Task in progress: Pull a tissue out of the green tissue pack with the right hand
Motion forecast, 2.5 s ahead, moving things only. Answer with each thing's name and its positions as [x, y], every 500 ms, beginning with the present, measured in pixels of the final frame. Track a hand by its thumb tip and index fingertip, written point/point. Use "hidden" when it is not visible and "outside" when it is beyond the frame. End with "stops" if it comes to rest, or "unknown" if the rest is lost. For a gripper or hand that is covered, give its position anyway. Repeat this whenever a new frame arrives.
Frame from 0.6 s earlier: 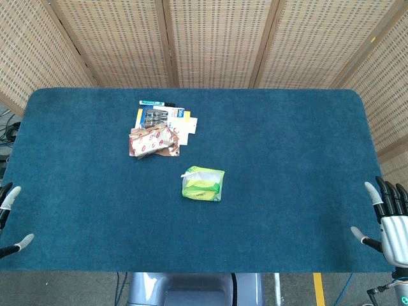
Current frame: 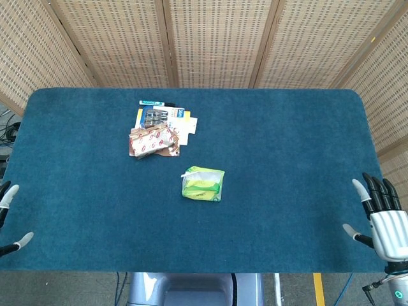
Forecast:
white tissue: [203, 177] [203, 177] [203, 177] [204, 172] [206, 164] [237, 143]
left robot hand: [33, 233]/[18, 185] [33, 226]/[18, 178] [30, 223]/[13, 174] [28, 222]/[10, 173] [27, 222]/[8, 173] [29, 223]/[12, 174]
right robot hand: [344, 225]/[353, 180] [283, 201]/[272, 155] [234, 196]/[220, 160] [218, 187]/[207, 159] [216, 171]/[210, 148] [252, 150]/[250, 129]

